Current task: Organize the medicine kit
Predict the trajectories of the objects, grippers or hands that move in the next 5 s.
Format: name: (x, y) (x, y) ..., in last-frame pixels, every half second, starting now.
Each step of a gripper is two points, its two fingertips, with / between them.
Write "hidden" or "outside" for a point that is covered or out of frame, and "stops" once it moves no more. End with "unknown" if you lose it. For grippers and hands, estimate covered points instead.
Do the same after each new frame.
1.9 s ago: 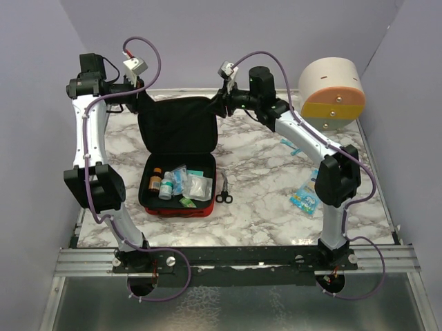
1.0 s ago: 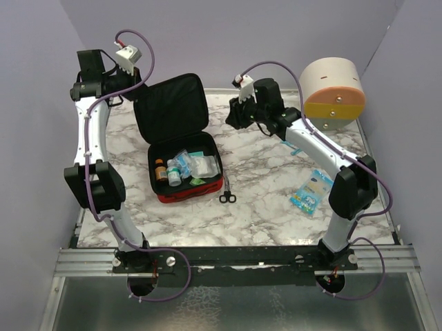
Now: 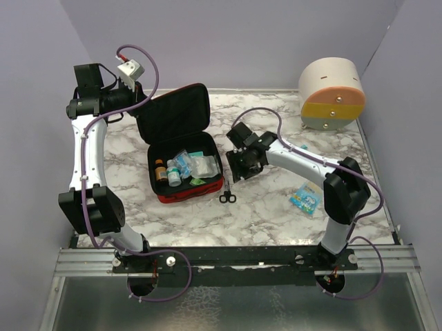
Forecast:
black-handled scissors: (227, 190) (227, 190) (227, 190) (227, 190) (227, 190) (227, 190) (228, 190) (230, 191) (231, 191) (238, 187) (238, 176)
robot's left gripper: (154, 102)/(155, 103) (154, 108)/(155, 110) (154, 110)/(155, 111) (153, 109)/(154, 111) stops
robot's right gripper: (235, 181)/(244, 178) (233, 191)/(242, 189) (228, 192)/(237, 190) (226, 191)/(234, 189) (222, 191)/(230, 190) (224, 193)/(232, 192) (226, 195)/(234, 194) (230, 196)/(235, 196) (230, 194)/(235, 194) (238, 192)/(243, 191) (229, 158)/(234, 157)

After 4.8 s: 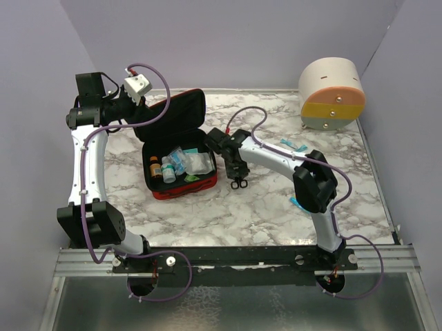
black-handled scissors: (238, 176) hidden hidden hidden (207, 165) stops
clear gauze packet: (199, 163) (199, 163) (199, 163) (197, 160) (195, 156) stops
robot's right gripper: (236, 178)/(241, 177) (220, 144)/(225, 143) (207, 123)/(213, 122) (205, 105)/(208, 104) (203, 112)/(205, 112) (210, 140)/(215, 139) (207, 158)/(214, 155) (216, 179)/(224, 176) (207, 171)/(215, 171) (212, 172)/(220, 173) (212, 169)/(220, 171)

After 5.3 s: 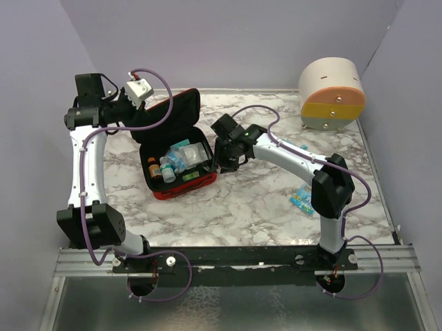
black-handled scissors: (207, 165) (208, 165) (208, 165) (208, 165) (209, 164) (212, 161) (236, 156) (249, 168) (256, 179) stops
robot's right gripper: (213, 170)/(221, 171) (212, 170)/(218, 172) (212, 171)/(216, 172) (212, 172)/(217, 173) (212, 174)/(213, 174) (218, 164)/(218, 164) (240, 154)/(241, 155) (257, 188)/(261, 190) (257, 179)/(265, 182) (248, 174)/(257, 176) (253, 176)/(263, 178)

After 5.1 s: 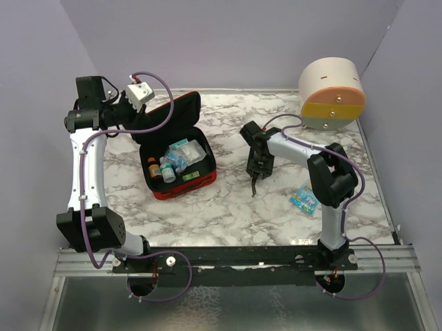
black-handled scissors: (256, 179) (281, 185) (296, 188) hidden hidden hidden hidden hidden hidden hidden hidden
large blue printed pouch: (311, 192) (311, 192) (332, 199) (354, 206) stops
small teal sachet: hidden hidden hidden hidden (289, 144) (289, 144) (289, 144) (289, 144) (289, 144) (287, 143) (242, 122)
robot's right gripper: (253, 175)/(263, 177) (252, 172)/(259, 173) (254, 171)/(255, 171) (245, 155)/(255, 156) (277, 137)/(289, 141) (287, 142)/(300, 145) (277, 131)/(288, 130) (285, 141)/(294, 135) (287, 144)/(294, 139) (289, 147)/(290, 146) (259, 122)/(259, 122)

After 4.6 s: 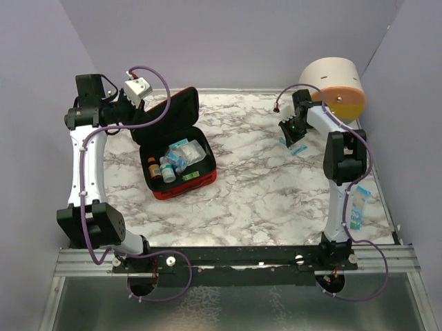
small teal sachet: (287, 143) (231, 117) (203, 114) (186, 115) (178, 113) (171, 110) (167, 116) (163, 124) (162, 115) (162, 115) hidden
robot's left gripper: (148, 115)/(149, 116) (147, 115)/(148, 116) (146, 115)/(148, 116) (146, 115)/(148, 116) (147, 116)/(148, 118) (147, 116)/(148, 117) (147, 116)/(148, 117) (147, 117)/(148, 118) (148, 117)/(149, 119) (148, 118)/(149, 119) (150, 124)/(151, 125)
robot's right gripper: (288, 145)/(288, 145) (242, 118)/(243, 117) (204, 110)/(204, 110) (186, 123)/(187, 123) (176, 112)/(177, 113) (169, 115)/(170, 115) (163, 118)/(164, 119) (161, 128)/(161, 129) (158, 118)/(158, 119) (160, 119)/(160, 121) (163, 117)/(164, 128)

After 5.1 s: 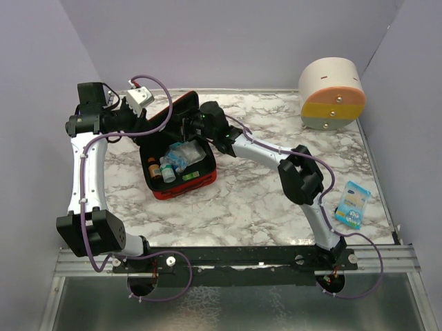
red and black medicine case: (175, 146) (175, 148) (175, 148) (175, 148) (176, 152) (177, 157) (177, 158) (177, 159) (176, 155) stops
large blue printed pouch: (353, 205) (353, 205) (353, 205) (353, 205) (353, 205) (353, 205) (353, 205) (353, 205) (353, 205) (353, 205) (352, 194)
small green box: (191, 176) (191, 176) (191, 176) (191, 176) (191, 176) (191, 176) (191, 176) (191, 176) (189, 169) stops
robot's left gripper: (150, 124)/(151, 125) (151, 126)/(152, 127) (151, 127)/(152, 129) (151, 129)/(152, 130) (151, 133)/(152, 134) (152, 138)/(153, 140) (153, 139)/(154, 140) (154, 142)/(155, 144) (155, 140)/(156, 142) (153, 134)/(154, 136) (152, 135)/(153, 136)
robot's right gripper: (163, 117)/(164, 129) (164, 119)/(165, 131) (165, 118)/(165, 122) (169, 117)/(170, 131) (202, 96)/(220, 110) (270, 144)/(292, 155) (323, 166)/(345, 180) (341, 178)/(363, 194) (334, 193)/(353, 209) (335, 196)/(353, 213) (342, 206)/(343, 207)

